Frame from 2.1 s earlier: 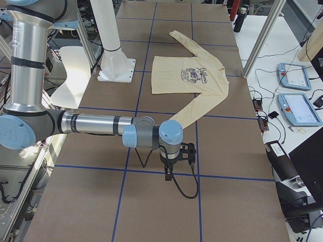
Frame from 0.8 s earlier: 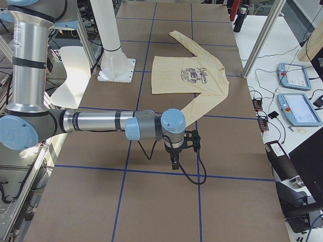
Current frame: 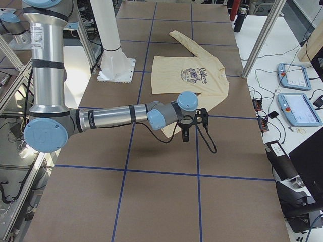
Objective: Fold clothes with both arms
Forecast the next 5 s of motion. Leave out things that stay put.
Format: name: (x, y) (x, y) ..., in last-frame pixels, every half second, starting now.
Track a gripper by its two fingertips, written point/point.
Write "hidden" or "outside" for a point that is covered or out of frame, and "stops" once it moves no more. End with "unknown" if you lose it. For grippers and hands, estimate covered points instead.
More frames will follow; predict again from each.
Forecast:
robot's right gripper: (183, 123)/(184, 139) (180, 117)/(180, 131) (174, 118)/(174, 131) (171, 124)/(170, 136) (169, 126)/(169, 137) (169, 128)/(169, 136) (169, 128)/(169, 135) (170, 129)/(170, 130) (172, 124)/(172, 124) (181, 109)/(181, 109) (193, 87)/(193, 88)

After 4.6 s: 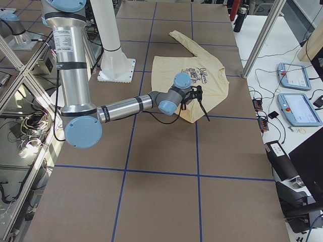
pale yellow long-sleeve shirt: (192, 79) (192, 78) (192, 76) (192, 75) (192, 75) (192, 74) stops
robot's right gripper: (183, 105)/(183, 105) (195, 84)/(195, 84) (202, 74)/(202, 74) (205, 66)/(205, 66) (209, 57)/(209, 57) (210, 52)/(210, 52) (210, 42)/(210, 42) (205, 45)/(206, 46) (207, 48)/(207, 48) stops

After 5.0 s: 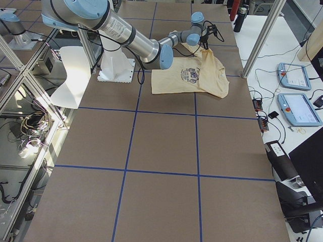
robot's left gripper: (195, 0)/(192, 4) (195, 1)/(192, 4) (196, 1)/(194, 4) (197, 3)/(195, 6) (193, 15)/(193, 17) (184, 23)/(185, 27) (177, 26)/(179, 31) (175, 28)/(176, 32) (174, 29)/(175, 34) stops
robot's right gripper: (207, 49)/(207, 49) (206, 46)/(207, 50) (205, 41)/(207, 49) (205, 43)/(206, 51) (206, 45)/(207, 54) (205, 52)/(205, 61) (201, 59)/(201, 69) stops

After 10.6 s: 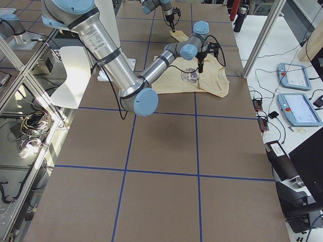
robot's left gripper: (174, 33)/(174, 33) (179, 27)/(179, 27) (192, 21)/(192, 22) (197, 19)/(197, 19) (198, 18)/(199, 18) (198, 22)/(199, 22) (195, 32)/(195, 32) (204, 42)/(205, 42) (210, 49)/(210, 49) (203, 61)/(203, 61) (198, 67)/(199, 67)
robot's right gripper: (200, 62)/(200, 73) (199, 66)/(198, 77) (195, 74)/(194, 86) (192, 79)/(192, 90) (191, 81)/(191, 93) (190, 86)/(189, 98) (189, 91)/(189, 102) (189, 92)/(189, 104) stops

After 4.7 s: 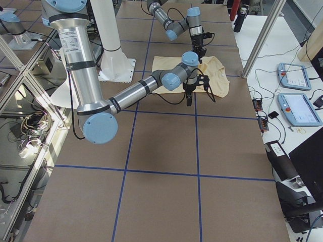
robot's left gripper: (201, 64)/(201, 64) (198, 70)/(198, 70) (195, 74)/(196, 74) (193, 76)/(193, 76) (188, 75)/(194, 75) (181, 64)/(187, 64) (174, 51)/(178, 50) (170, 47)/(174, 46) stops
robot's right gripper: (189, 94)/(189, 105) (189, 94)/(189, 105) (189, 94)/(189, 105) (190, 94)/(190, 105) (190, 93)/(190, 104) (187, 87)/(187, 99) (175, 79)/(173, 90) (162, 80)/(160, 92) (156, 82)/(154, 92) stops

